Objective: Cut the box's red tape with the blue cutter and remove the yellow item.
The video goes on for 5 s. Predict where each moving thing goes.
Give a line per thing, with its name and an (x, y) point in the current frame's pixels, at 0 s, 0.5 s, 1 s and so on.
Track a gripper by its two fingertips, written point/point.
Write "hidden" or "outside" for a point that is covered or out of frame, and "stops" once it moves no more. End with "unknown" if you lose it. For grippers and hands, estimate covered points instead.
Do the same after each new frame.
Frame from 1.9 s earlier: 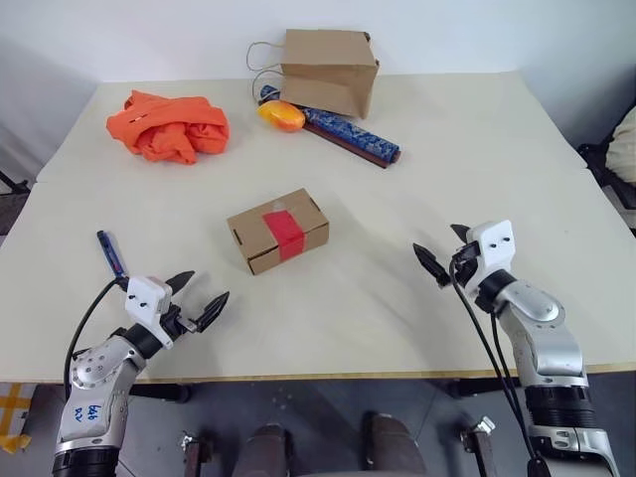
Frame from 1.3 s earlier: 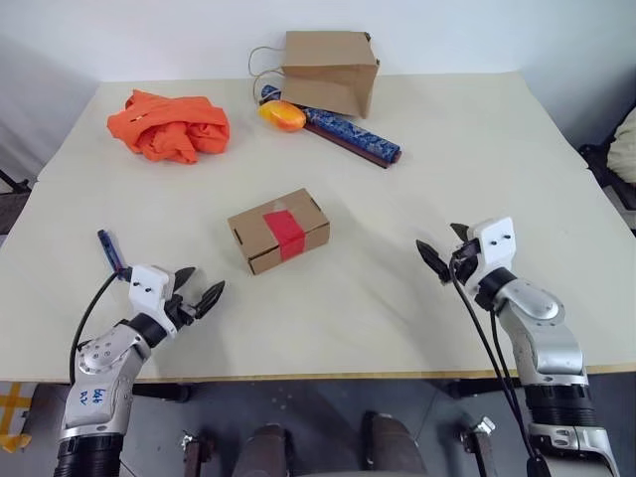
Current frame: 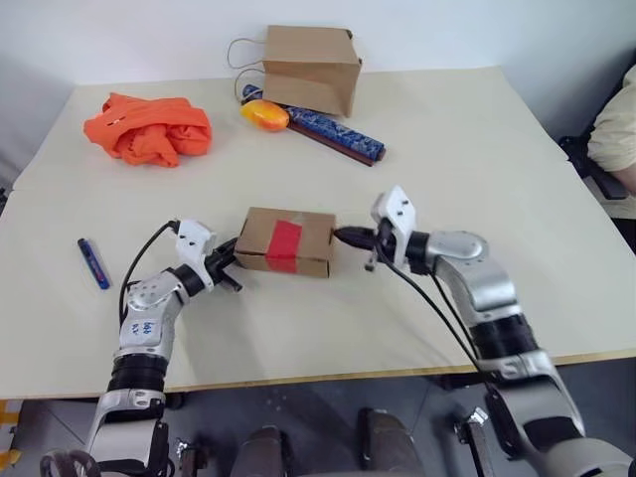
cardboard box with red tape: (285, 242) (297, 261) (305, 251) (307, 259) (324, 262) (327, 259) (329, 275) (347, 278) (358, 278) stops
blue cutter: (93, 263) (103, 256) (100, 256) (105, 253) (105, 253) (101, 256) (109, 252) (115, 248) (116, 247) (110, 250) (110, 250)
left gripper: (242, 237)/(245, 241) (260, 228)/(264, 232) (213, 262)/(215, 265) (274, 259)/(276, 263) (250, 253)/(252, 257) (285, 281)/(287, 285) (290, 255)/(292, 259) (305, 243)/(308, 247) (273, 241)/(286, 254) (187, 244)/(223, 262) (90, 258)/(148, 266)
right gripper: (334, 234)/(336, 231) (339, 272)/(341, 268) (368, 204)/(371, 200) (339, 266)/(341, 262) (348, 241)/(351, 238) (352, 223)/(355, 219) (369, 283)/(372, 280) (391, 299)/(393, 295) (423, 278)/(434, 261) (421, 244)/(442, 210) (391, 225)/(404, 187)

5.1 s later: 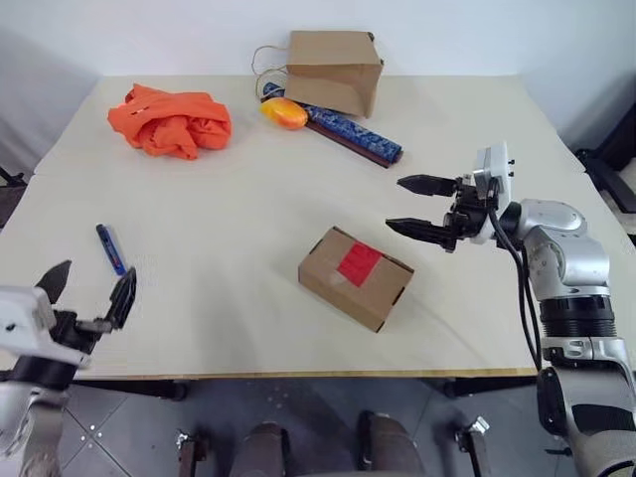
blue cutter: (110, 250) (104, 253) (105, 253) (91, 261) (154, 286) (217, 310) (233, 324) (242, 331) (248, 335) stops
left gripper: (71, 260)/(133, 267) (87, 262)/(129, 257) (103, 263)/(111, 262) (91, 271)/(98, 269) (147, 292)/(152, 296) (202, 313)/(205, 323) (217, 323)/(219, 334) (227, 329)/(229, 340) (234, 332)/(235, 344) stops
right gripper: (386, 222)/(396, 182) (377, 236)/(389, 197) (383, 241)/(396, 202) (386, 237)/(399, 199) (375, 261)/(380, 213) (364, 285)/(361, 228) (322, 311)/(323, 273) (291, 331)/(290, 308) (270, 342)/(271, 326) (281, 331)/(279, 324) (275, 336)/(273, 328)

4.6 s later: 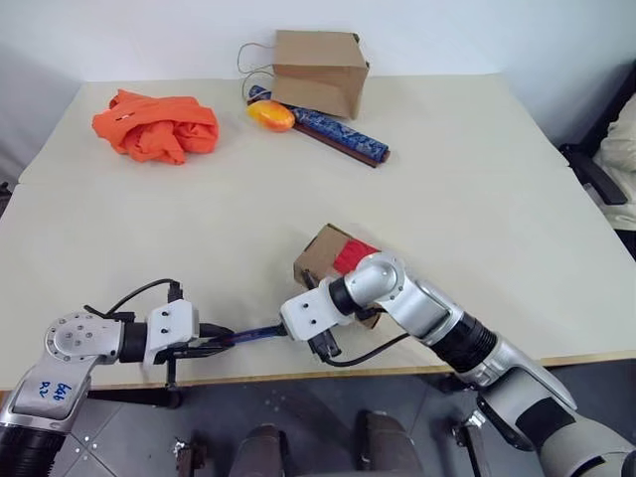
blue cutter: (248, 335) (245, 339) (241, 343) (241, 343) (242, 342) (244, 340) (245, 339) (245, 338) (245, 334) (240, 312) (245, 270)
left gripper: (235, 332)/(236, 344) (230, 336)/(231, 348) (227, 340)/(228, 351) (227, 339)/(228, 351) (228, 338)/(229, 350) (230, 337)/(231, 349) (232, 336)/(233, 348) (232, 335)/(233, 347) (231, 331)/(232, 343) (228, 312)/(231, 321) (233, 271)/(237, 281)
right gripper: (279, 334)/(278, 326) (274, 337)/(272, 329) (272, 339)/(269, 331) (264, 342)/(262, 334) (251, 345)/(246, 336) (257, 342)/(250, 331) (255, 342)/(251, 334) (254, 339)/(251, 332) (269, 327)/(267, 318) (283, 284)/(284, 263) (290, 236)/(302, 207)

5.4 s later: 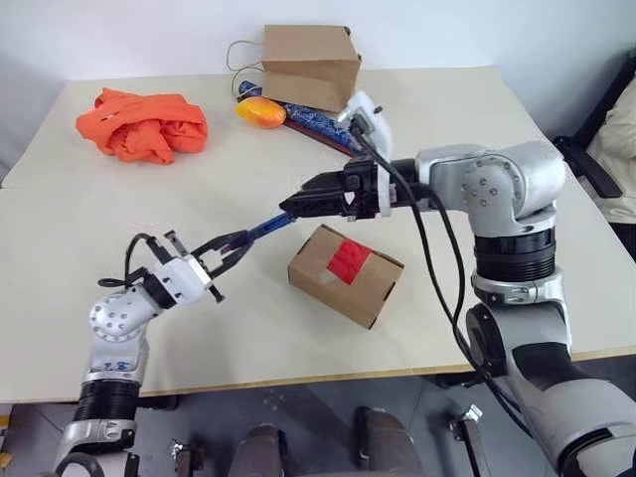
blue cutter: (260, 231) (275, 236) (278, 234) (292, 230) (323, 219) (354, 208) (369, 210) (369, 230) (371, 229) (375, 216) (380, 235)
left gripper: (248, 232)/(253, 241) (269, 234)/(273, 245) (270, 233)/(275, 244) (276, 230)/(284, 243) (295, 240)/(300, 249) (314, 249)/(317, 255) (324, 261)/(325, 265) (327, 261)/(327, 265) stops
right gripper: (279, 207)/(300, 187) (266, 240)/(282, 220) (275, 236)/(279, 227) (286, 233)/(290, 224) (319, 221)/(322, 213) (353, 210)/(355, 202) (369, 211)/(372, 203) (370, 231)/(372, 223) (371, 230)/(373, 222) (375, 218)/(378, 209) (380, 236)/(383, 228)

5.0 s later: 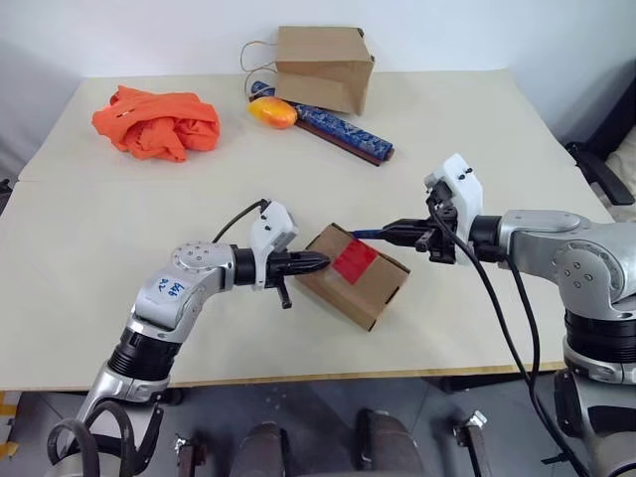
blue cutter: (380, 235) (380, 235) (380, 223) (383, 236) (389, 242) (390, 243) (388, 241) (393, 244) (440, 271) (470, 247) (480, 277)
left gripper: (330, 258)/(330, 262) (332, 258)/(332, 262) (334, 257)/(334, 261) (334, 257)/(334, 261) (339, 257)/(339, 261) (342, 258)/(342, 262) (342, 258)/(342, 262) (343, 258)/(343, 262) (344, 259)/(344, 263) (340, 254)/(340, 258) (316, 225)/(316, 229)
right gripper: (380, 236)/(383, 228) (380, 236)/(383, 228) (380, 224)/(383, 216) (382, 237)/(385, 229) (388, 244)/(391, 236) (390, 244)/(393, 236) (387, 243)/(390, 235) (392, 245)/(395, 237) (439, 272)/(442, 264) (474, 248)/(477, 240) (480, 270)/(477, 260)

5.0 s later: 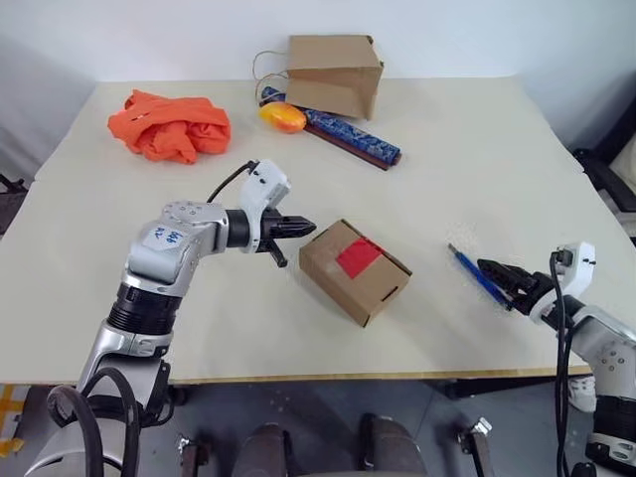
cardboard box with red tape: (355, 272) (356, 272) (348, 274) (327, 280) (310, 284) (310, 284) (315, 284) (323, 285) (322, 285) (319, 281) (322, 272)
blue cutter: (480, 277) (482, 277) (483, 276) hidden (477, 275) (477, 275) hidden (471, 273) hidden (467, 272) (465, 271)
left gripper: (316, 225)/(316, 229) (308, 278)/(308, 282) (298, 286)/(298, 290) (283, 271)/(283, 275) (259, 250)/(259, 253) (303, 231)/(303, 235) (312, 251)/(312, 255) (306, 252)/(306, 256) (305, 251)/(305, 255) (306, 249)/(306, 253) (304, 243)/(304, 247)
right gripper: (480, 270)/(477, 260) (427, 253)/(439, 237) (392, 252)/(401, 240) (372, 258)/(378, 250) (370, 252)/(375, 241) (335, 260)/(356, 228) (350, 288)/(366, 249) (375, 300)/(391, 270) (363, 285)/(379, 275) (341, 282)/(346, 278) (341, 268)/(346, 264)

